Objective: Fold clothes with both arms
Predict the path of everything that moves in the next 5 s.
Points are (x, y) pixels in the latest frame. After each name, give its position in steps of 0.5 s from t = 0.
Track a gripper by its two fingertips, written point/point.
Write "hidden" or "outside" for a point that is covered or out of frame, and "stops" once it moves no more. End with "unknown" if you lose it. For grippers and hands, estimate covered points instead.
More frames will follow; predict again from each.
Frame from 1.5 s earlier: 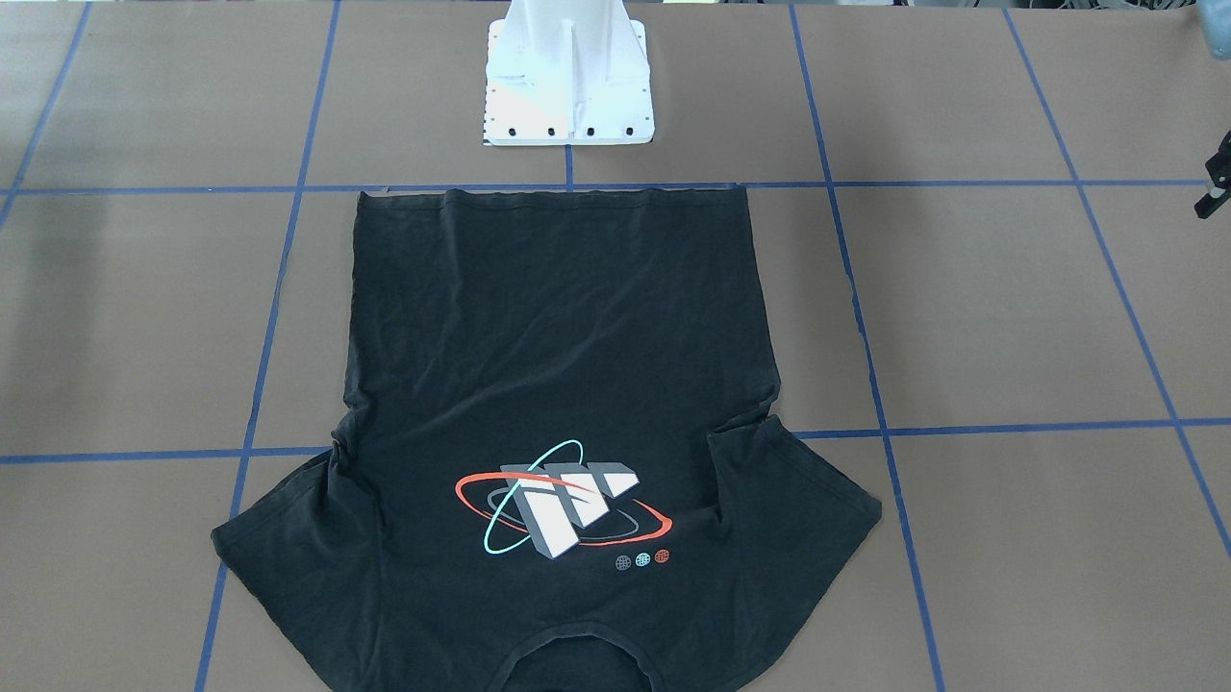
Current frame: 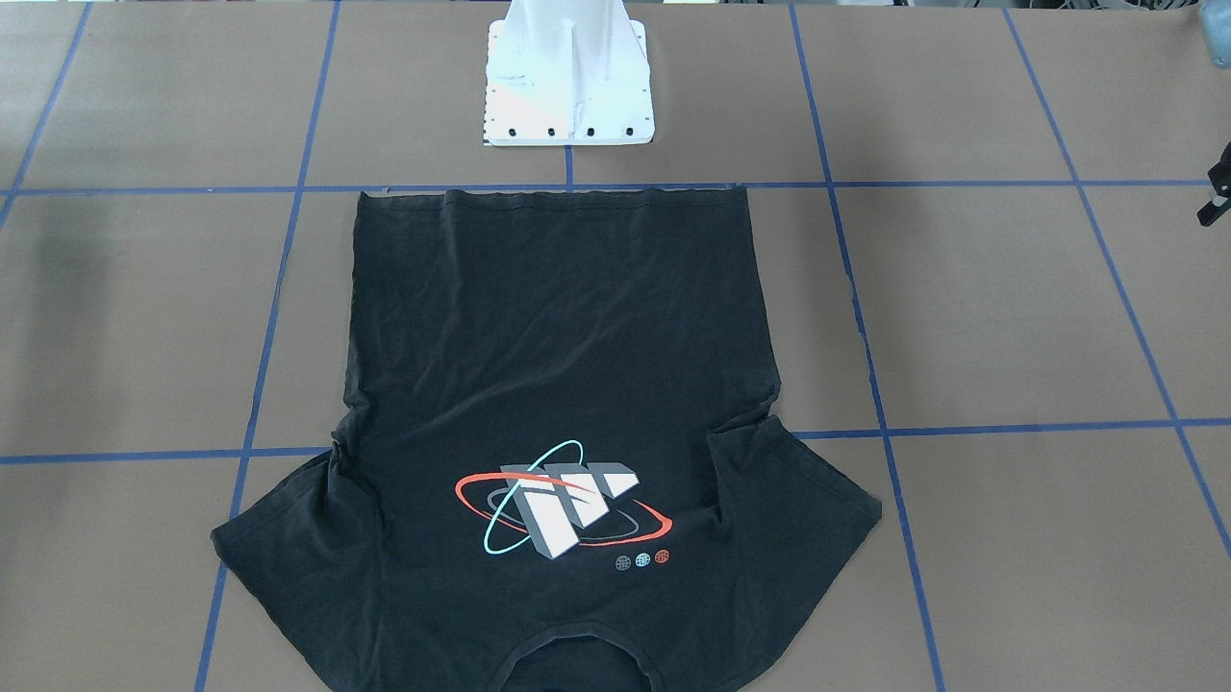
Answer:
robot's left gripper: outside/(1205, 223) outside/(1205, 226) outside/(1205, 226) outside/(1205, 225) outside/(1205, 226) outside/(1205, 225) outside/(1205, 226) outside/(1204, 225) outside/(1205, 230) outside/(1206, 233) outside/(1170, 276)
robot's right gripper: outside (67, 478)/outside (234, 550)/(163, 550) (261, 556)/(203, 551) (249, 549)/(194, 544) (231, 547)/(206, 544) (227, 543)/(207, 541) (241, 543)/(240, 543) (362, 538)/(362, 538) (422, 559)/(421, 559) (457, 555)/(456, 555)

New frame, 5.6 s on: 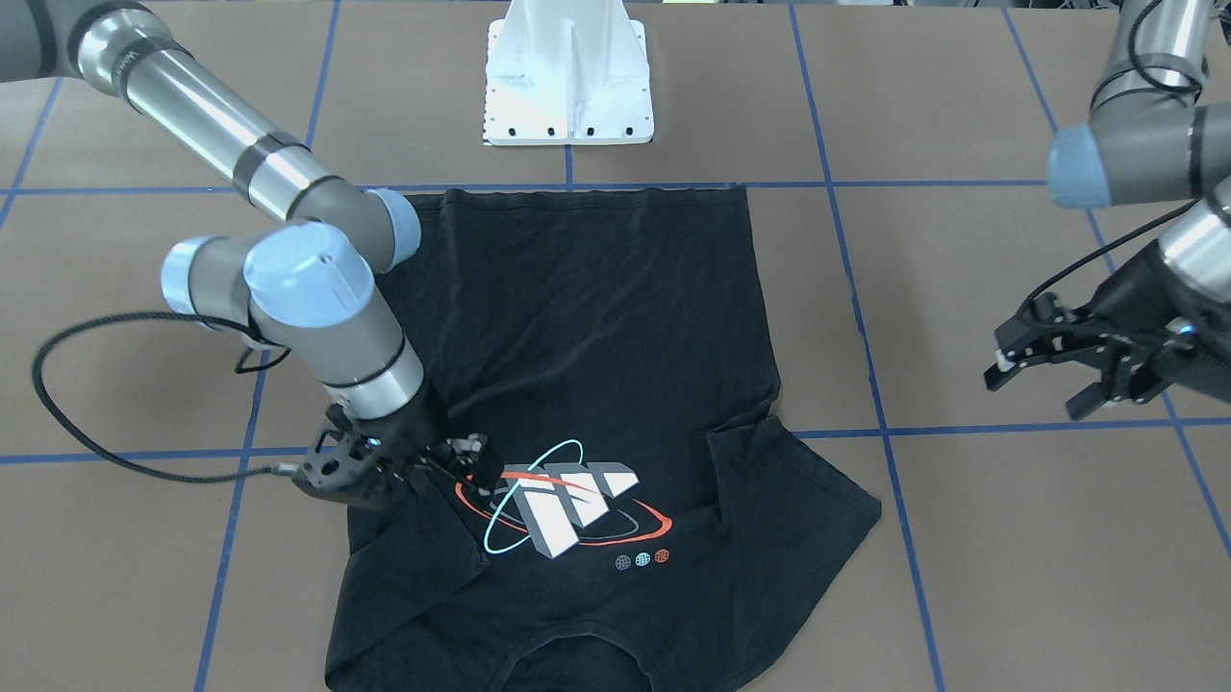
robot's left gripper: (1067, 414)/(989, 386) (980, 508)/(909, 486) (928, 531)/(885, 521) (907, 514)/(876, 512) (898, 508)/(869, 510) (885, 504)/(860, 505) (872, 504)/(871, 504) (824, 487)/(824, 487) (739, 511)/(738, 511) (687, 504)/(687, 504) (685, 492)/(670, 494)
robot's right gripper: (483, 505)/(430, 495) (419, 403)/(351, 396) (395, 369)/(328, 364) (395, 367)/(329, 362) (396, 368)/(330, 362) (398, 368)/(332, 362) (400, 367)/(334, 362) (398, 366)/(332, 361) (393, 375)/(328, 368) (395, 381)/(330, 373) (397, 384)/(333, 376)

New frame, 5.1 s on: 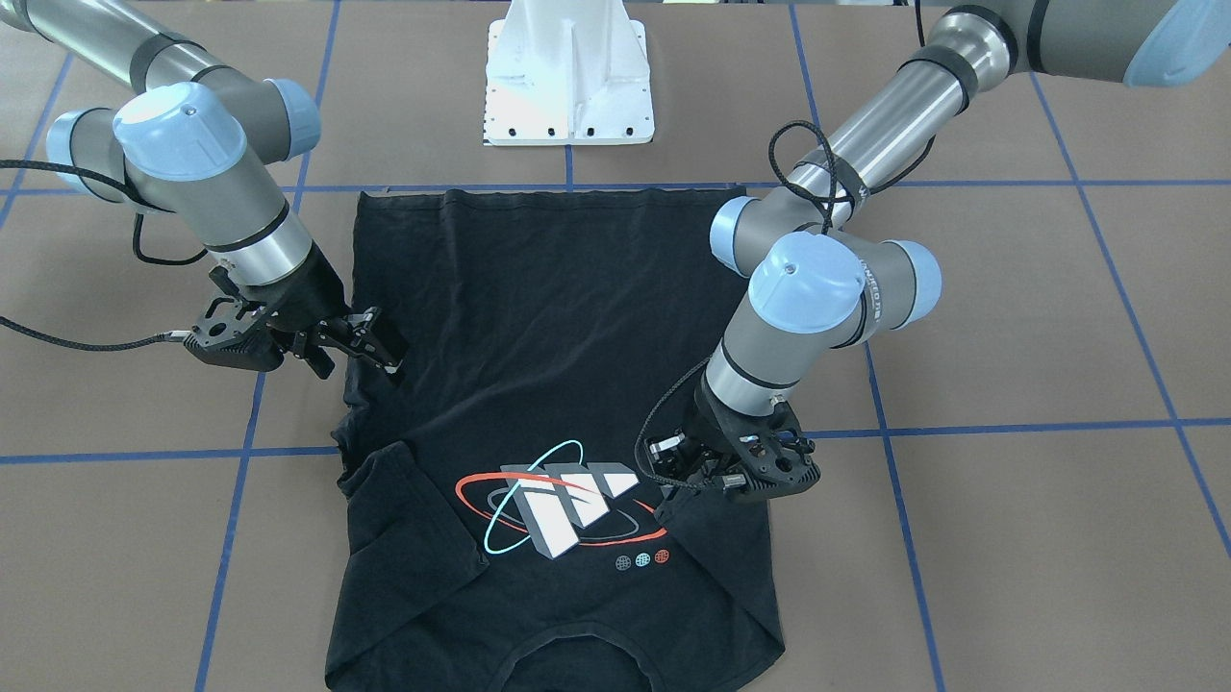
robot's left gripper: (687, 489)/(668, 492) (728, 425)/(661, 426) (739, 346)/(674, 337) (737, 327)/(674, 319) (742, 329)/(680, 322) (745, 331)/(684, 326) (745, 331)/(684, 326) (747, 331)/(686, 327) (750, 332)/(689, 328) (750, 332)/(689, 328) (733, 320)/(675, 319)
robot's right gripper: (397, 385)/(333, 376) (406, 378)/(342, 369) (423, 335)/(367, 319) (409, 256)/(362, 233) (393, 233)/(352, 209) (380, 208)/(343, 188) (374, 204)/(338, 183) (374, 205)/(339, 184) (377, 206)/(343, 186) (371, 206)/(349, 193) (360, 196)/(360, 196)

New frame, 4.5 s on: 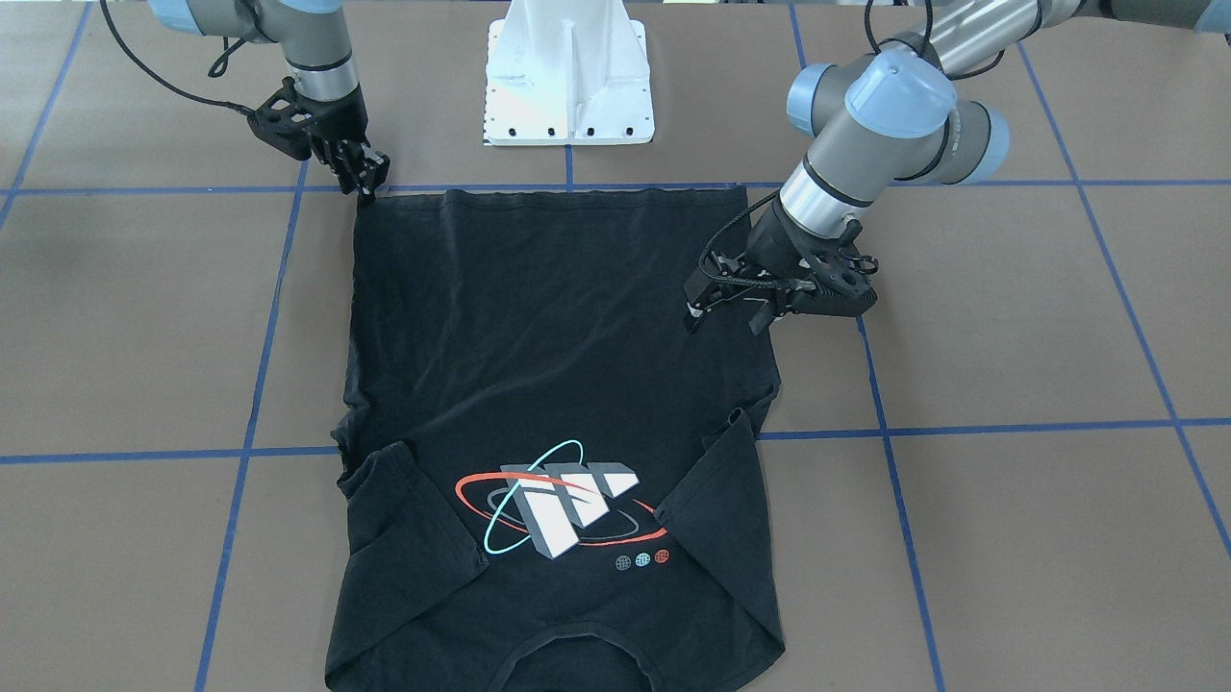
robot's left gripper: (750, 332)/(689, 328) (733, 320)/(675, 319) (714, 266)/(657, 270) (773, 228)/(718, 237) (758, 208)/(720, 216) (749, 195)/(722, 204) (761, 189)/(735, 201) (758, 186)/(732, 198) (751, 183)/(730, 192) (748, 183)/(731, 191) (739, 186)/(739, 186)
robot's right gripper: (371, 206)/(349, 193) (360, 196)/(360, 196) (350, 180)/(349, 180) stops

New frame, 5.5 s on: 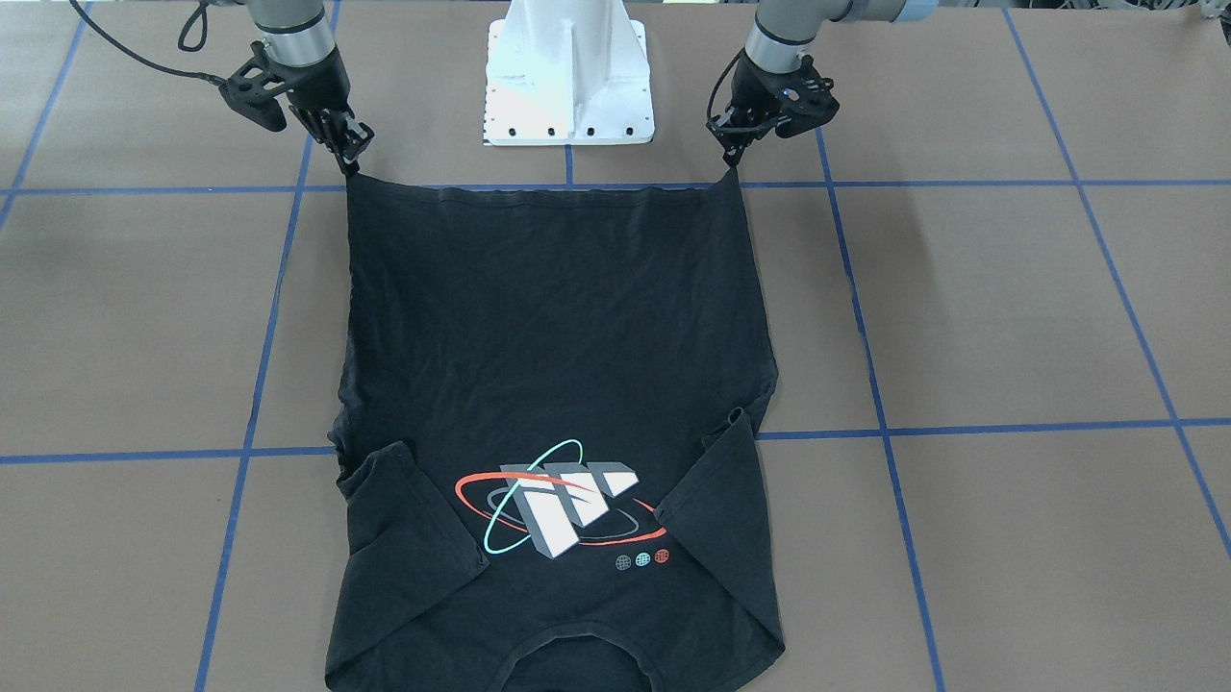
black printed T-shirt: (556, 450) (554, 422) (553, 394) (552, 382) (552, 392) (554, 445) (556, 459) (559, 471) (562, 481) stops
robot's left gripper: (730, 165)/(730, 165) (739, 120)/(739, 120) (742, 83)/(742, 83) (742, 90)/(741, 90) (773, 178)/(772, 178) (825, 278)/(825, 278) (833, 353)/(832, 353) (837, 437)/(836, 437) (845, 478)/(845, 478) (852, 502)/(852, 502) (853, 517)/(852, 518)
robot's right gripper: (353, 176)/(352, 176) (339, 142)/(339, 142) (340, 105)/(339, 105) (322, 121)/(321, 121) (304, 192)/(304, 192) (273, 280)/(273, 280) (265, 360)/(265, 360) (286, 455)/(286, 455) (301, 509)/(300, 509) (294, 541)/(294, 540) (300, 546)/(300, 546)

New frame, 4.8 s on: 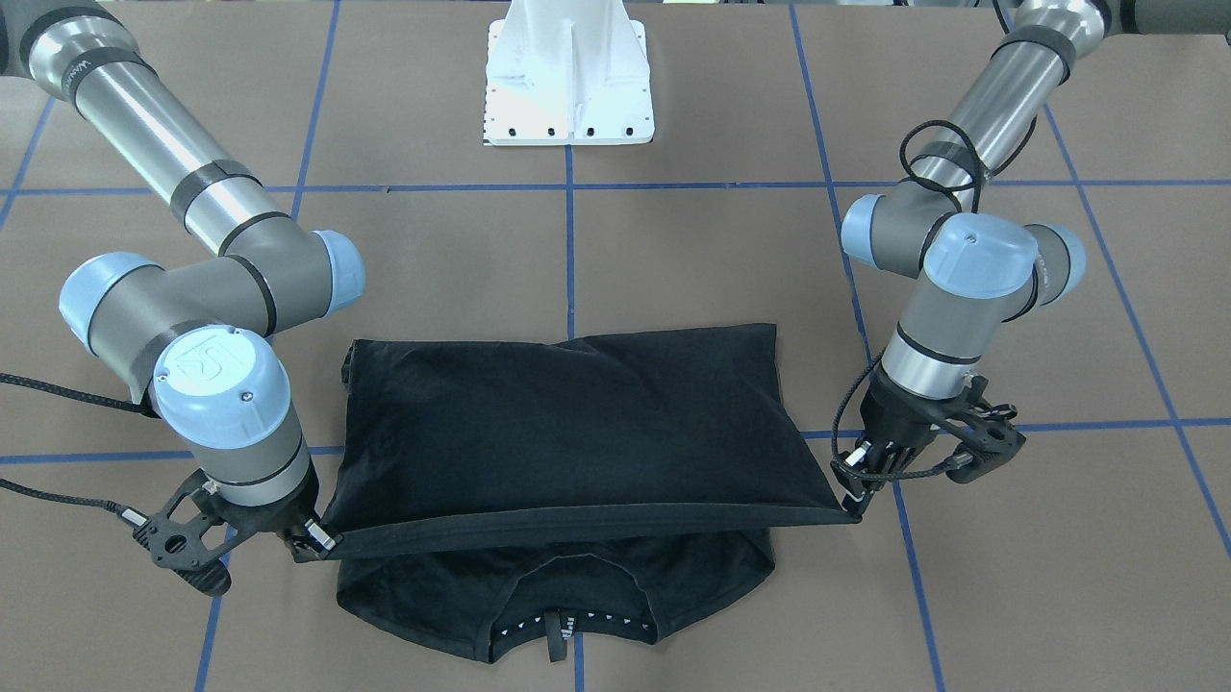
black printed T-shirt: (564, 486) (562, 486) (561, 486) (560, 486) (560, 486) (560, 486) (560, 486) (560, 486) (560, 486) (542, 456) (522, 420)
robot's right gripper: (299, 545)/(299, 545) (297, 548)/(296, 548) (310, 555)/(302, 550) (341, 525)/(302, 498) (364, 399)/(326, 376) (381, 364)/(344, 347) (388, 359)/(354, 345) (384, 359)/(360, 350) (364, 355)/(364, 355) (341, 313)/(341, 313) (360, 225)/(360, 225)

